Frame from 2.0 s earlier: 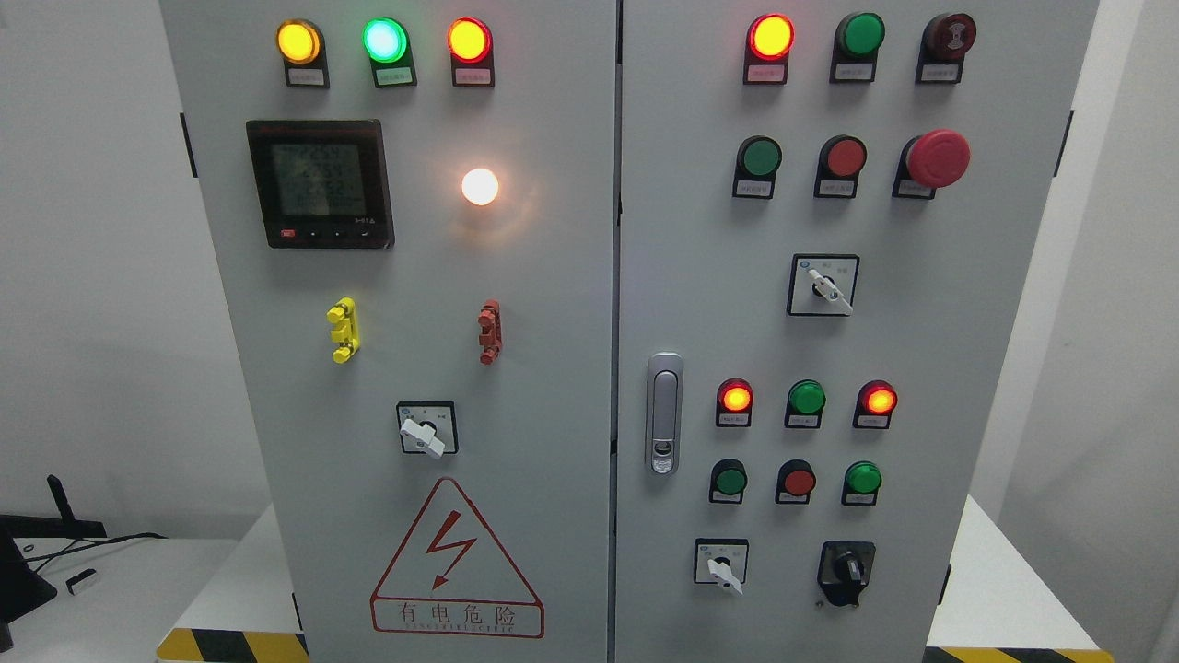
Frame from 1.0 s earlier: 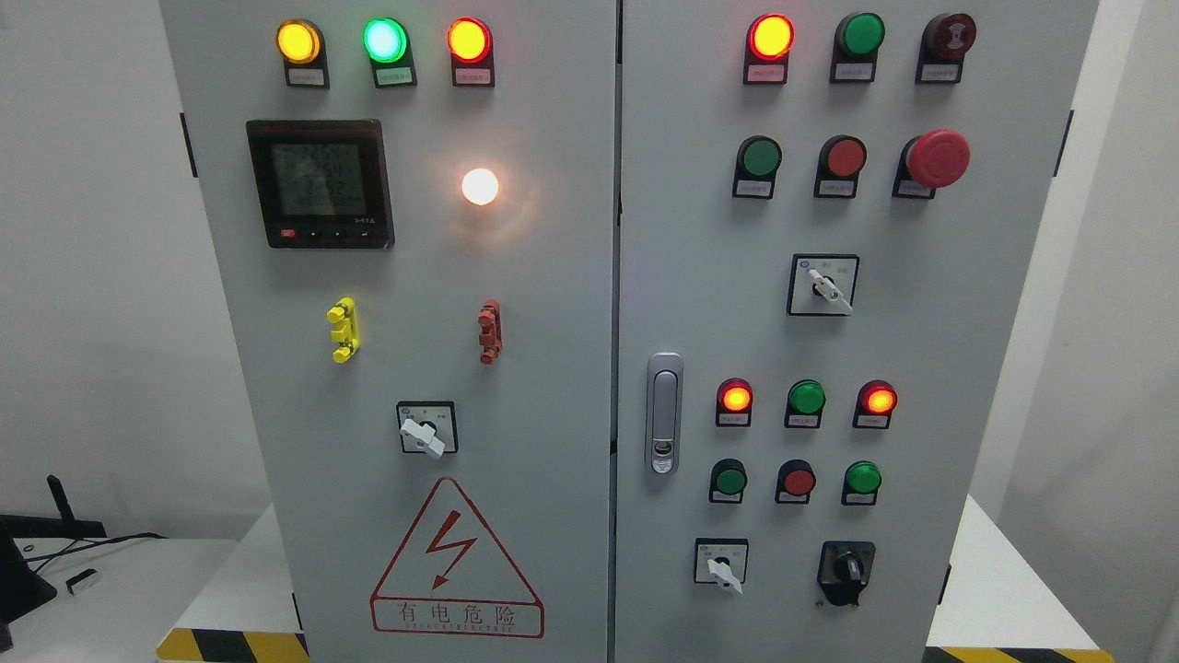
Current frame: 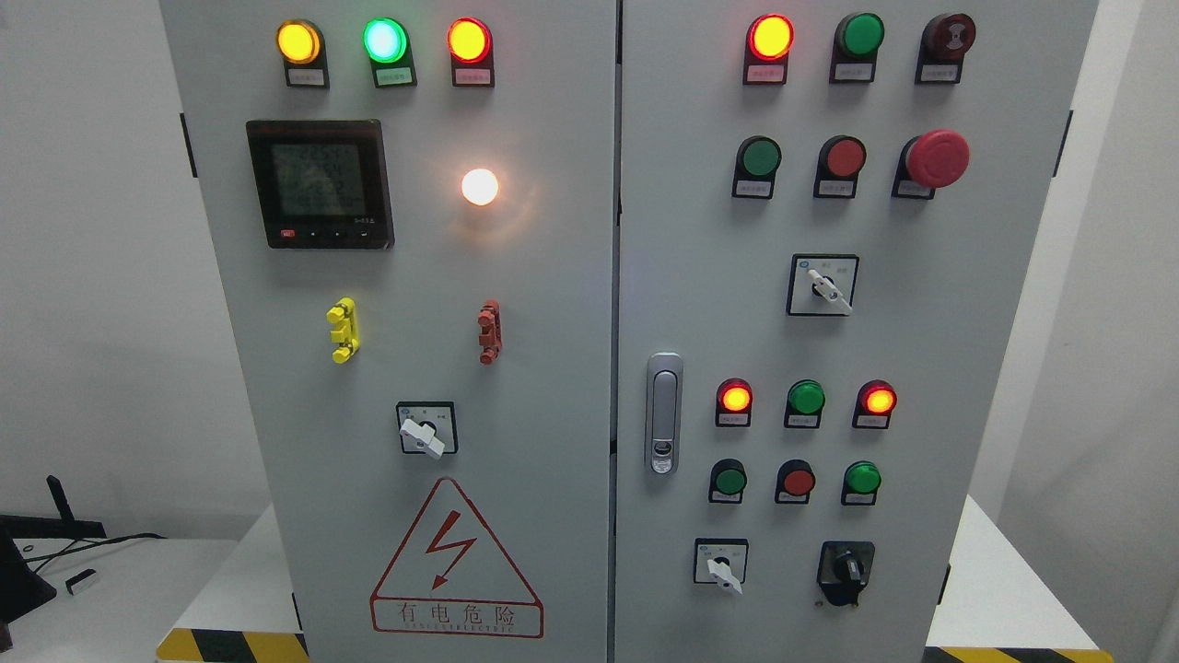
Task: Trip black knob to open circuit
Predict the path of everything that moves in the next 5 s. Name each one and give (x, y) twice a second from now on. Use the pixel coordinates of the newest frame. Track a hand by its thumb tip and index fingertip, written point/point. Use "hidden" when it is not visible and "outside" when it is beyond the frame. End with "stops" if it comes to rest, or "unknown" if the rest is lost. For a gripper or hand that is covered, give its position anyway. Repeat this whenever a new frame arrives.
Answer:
five-fingered robot hand: outside outside outside outside outside outside (906, 661)/(927, 650) (899, 659)/(924, 636) (883, 637)/(913, 614) (869, 627)/(897, 605) (863, 617)/(885, 598)

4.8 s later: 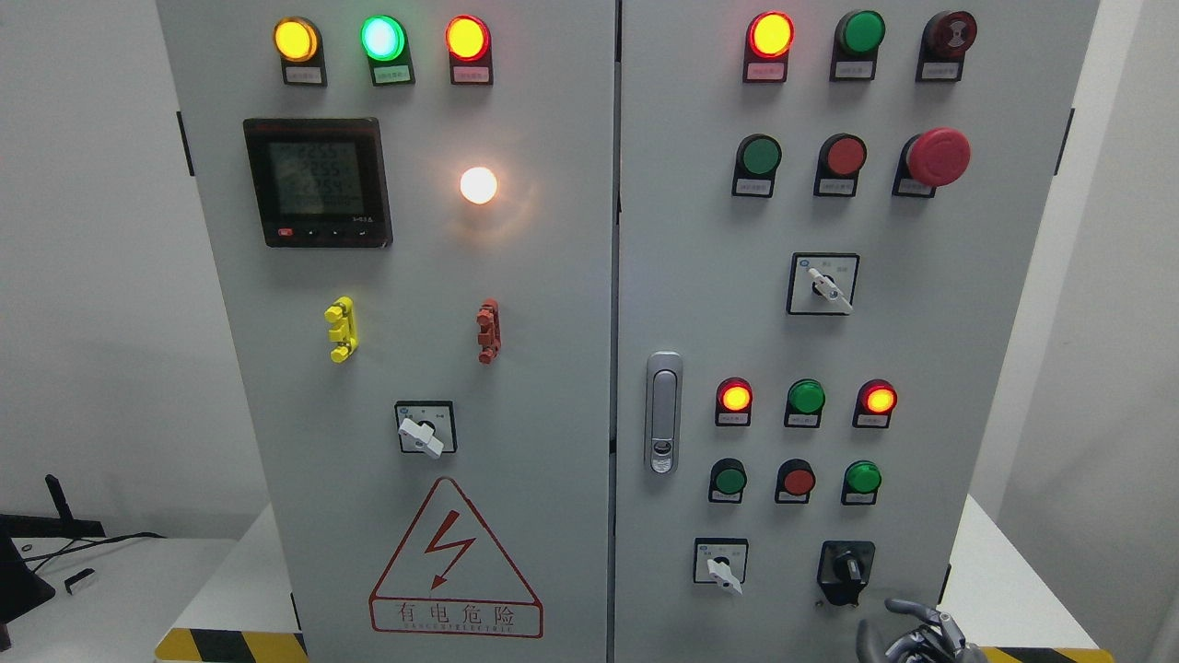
five-fingered robot hand: (864, 622)/(888, 602) (861, 609)/(880, 592) (853, 600)/(869, 589) (847, 595)/(860, 588) (845, 594)/(858, 587) (843, 594)/(857, 587) (842, 593)/(857, 587) (840, 592)/(856, 587) (836, 590)/(853, 586) (833, 589)/(850, 586) (824, 589)/(841, 586)

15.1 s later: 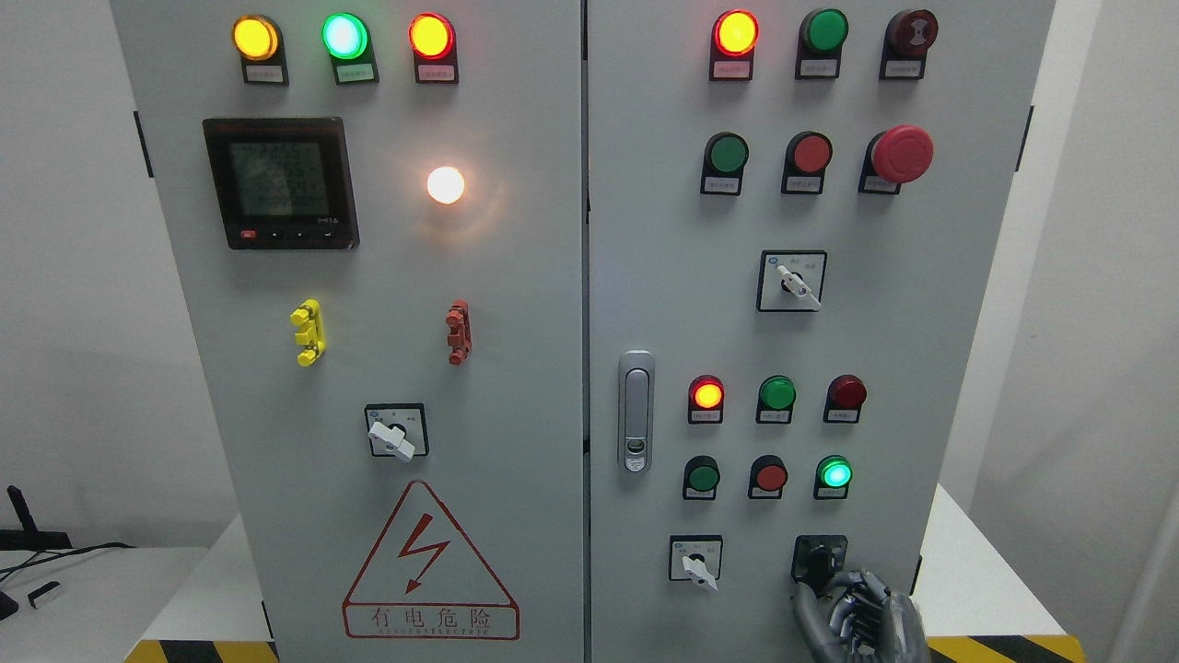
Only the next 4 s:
five-fingered robot hand: (801, 586)/(823, 586) (814, 584)/(833, 576) (822, 586)/(840, 578) (828, 586)/(844, 577) (835, 588)/(849, 578) (842, 592)/(854, 581) outside outside outside

